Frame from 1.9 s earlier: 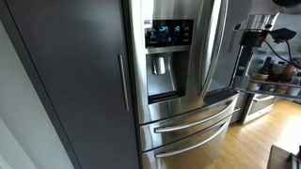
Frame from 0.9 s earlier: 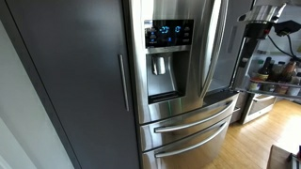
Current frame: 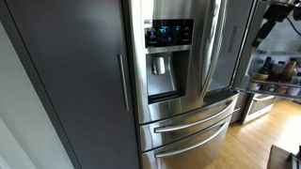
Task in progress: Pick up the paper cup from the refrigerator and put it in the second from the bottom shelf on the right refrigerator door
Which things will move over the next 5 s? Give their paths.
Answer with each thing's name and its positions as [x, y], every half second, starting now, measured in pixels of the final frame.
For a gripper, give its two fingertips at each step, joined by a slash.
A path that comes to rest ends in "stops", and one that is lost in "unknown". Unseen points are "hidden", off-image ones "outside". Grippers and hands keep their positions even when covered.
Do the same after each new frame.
gripper: [254, 46]/[254, 48] [254, 47]/[254, 50] [251, 54]/[246, 58] [240, 63]/[232, 65] [232, 69]/[223, 70] [229, 72]/[220, 72] [229, 73]/[220, 74] [225, 77]/[216, 78] [222, 78]/[212, 78] [218, 79]/[209, 79] [213, 82]/[208, 81]

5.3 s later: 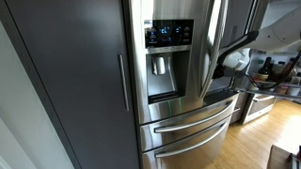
dotted paper cup with snack packet: hidden [210, 84] [218, 78] [228, 71] [234, 66] [238, 63] [242, 55] [252, 39] [267, 27] [281, 23] [282, 26]
gripper: [212, 81]/[210, 81] [214, 81]/[213, 81] [222, 74]/[222, 74] [233, 69]/[232, 69] [243, 61]/[242, 61] [245, 58]/[244, 58] [247, 54]/[246, 54] [261, 34]/[260, 34] [279, 20]/[278, 20] [296, 17]/[295, 16] [293, 22]/[293, 22]

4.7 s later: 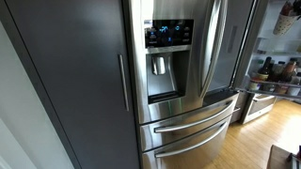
dotted paper cup with snack packet: [285, 23] [279, 29] [277, 34] [275, 39] [276, 43] [278, 46] [281, 48] stops
gripper: [298, 18]/[297, 18] [291, 25]/[290, 25] [291, 29]/[290, 29] [291, 32]/[286, 31] [294, 24]/[278, 21] [297, 18]/[277, 15] [297, 26]/[277, 23] [292, 32]/[273, 31] [288, 35]/[270, 34] [285, 38]/[268, 39] [286, 40]/[269, 41]

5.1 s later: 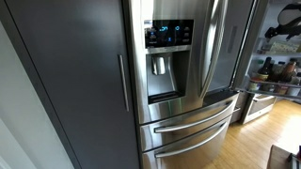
dotted paper cup with snack packet: [281, 48] [282, 48] [285, 47] [287, 47] [287, 47] [287, 47] [285, 44] [282, 41] [279, 38] [275, 37] [272, 38]
gripper: [287, 40]/[269, 41] [287, 40]/[273, 42] [283, 40]/[279, 41] [282, 40]/[281, 40] [282, 40]/[281, 40] [283, 39]/[282, 39] [285, 32]/[284, 32] [289, 21]/[288, 21] [282, 25]/[281, 25] [278, 26]/[277, 26] [277, 27]/[276, 27]

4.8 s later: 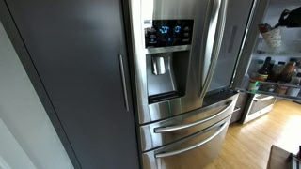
dotted paper cup with snack packet: [273, 38] [272, 38] [271, 40] [270, 42] stops
gripper: [277, 27]/[276, 27] [277, 29]/[276, 28] [276, 30]/[276, 30] [277, 35]/[274, 31] [280, 36]/[273, 25] [280, 38]/[272, 27] [278, 39]/[271, 32] [276, 38]/[273, 36] [276, 37]/[275, 36] [280, 35]/[273, 30] [287, 38]/[273, 33]

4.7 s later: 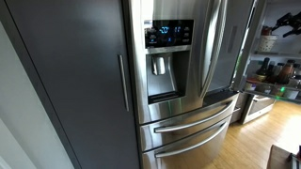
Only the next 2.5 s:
dotted paper cup with snack packet: [267, 43] [269, 43] [272, 43] stops
gripper: [283, 36]/[272, 31] [288, 38]/[273, 35] [295, 35]/[276, 35] outside/[283, 23] outside/[293, 8] outside/[297, 7]

